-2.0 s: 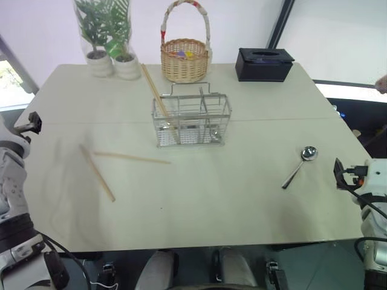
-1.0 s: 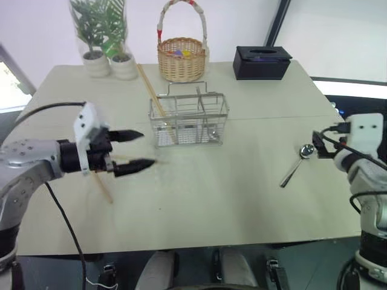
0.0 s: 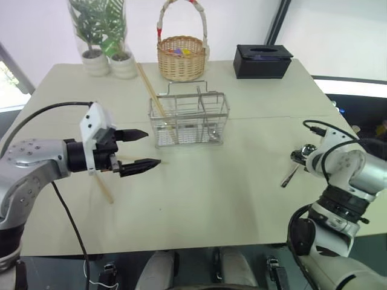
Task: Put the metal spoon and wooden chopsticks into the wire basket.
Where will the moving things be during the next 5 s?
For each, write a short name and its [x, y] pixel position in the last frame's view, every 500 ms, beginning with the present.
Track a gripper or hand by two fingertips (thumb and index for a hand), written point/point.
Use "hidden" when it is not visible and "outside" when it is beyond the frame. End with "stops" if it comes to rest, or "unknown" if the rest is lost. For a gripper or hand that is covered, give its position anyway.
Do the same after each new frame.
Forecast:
metal spoon: [301, 166] [302, 167] [307, 143] [262, 59] [221, 50] [215, 99] [216, 110] stops
left gripper: [149, 134]/[161, 161] [152, 134]/[164, 162] [150, 128]/[163, 155] [150, 119]/[164, 146] [145, 113]/[162, 138] [135, 104]/[155, 127] [115, 122]/[136, 135] [93, 147]/[113, 149] [75, 167]/[95, 159] [69, 167]/[88, 159] [76, 164]/[89, 159]
right gripper: [295, 161]/[314, 169] [300, 163]/[307, 166] [306, 140]/[310, 141] [261, 52]/[267, 52] [217, 51]/[222, 50] [215, 66]/[237, 68] [221, 80]/[236, 91] [227, 95]/[227, 116] [232, 106]/[221, 135] stops
human hand: outside outside [386, 71]/[381, 73] outside [360, 74]/[353, 76] outside outside outside outside outside outside

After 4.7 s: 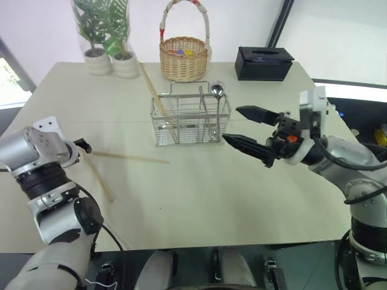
wooden chopstick: [97, 173] [97, 173] [93, 132] [89, 82] [84, 31] [153, 48] [170, 84] [169, 94] stops
left gripper: [66, 167]/[86, 158] [83, 163]/[91, 159] [77, 115]/[81, 113] [65, 57]/[69, 57] [53, 0]/[58, 0] [140, 4]/[145, 4] [167, 59]/[175, 59] [106, 87]/[128, 83] [74, 124]/[97, 115] [92, 150]/[110, 141] [103, 156]/[114, 150]
right gripper: [235, 109]/[222, 135] [232, 109]/[217, 134] [234, 110]/[219, 135] [235, 111]/[221, 138] [236, 113]/[223, 141] [240, 116]/[226, 141] [246, 111]/[228, 135] [243, 108]/[225, 131] [238, 108]/[221, 131] [236, 112]/[218, 134] [238, 114]/[219, 135]

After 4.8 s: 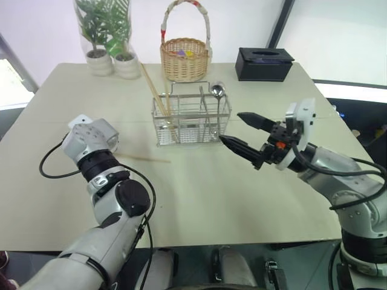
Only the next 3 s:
wooden chopstick: [132, 158] [128, 162] [104, 80] [118, 22] [157, 60] [168, 85] [166, 90]
left gripper: [100, 158]/[114, 150] [107, 153]/[113, 150] [82, 65]/[86, 64] [95, 0]/[100, 0] [148, 25]/[155, 25] [140, 36]/[163, 37] [105, 61]/[132, 75]
right gripper: [236, 114]/[218, 136] [239, 113]/[220, 134] [240, 111]/[221, 133] [240, 112]/[222, 133] [244, 114]/[224, 134] [249, 112]/[228, 131] [266, 110]/[247, 131]

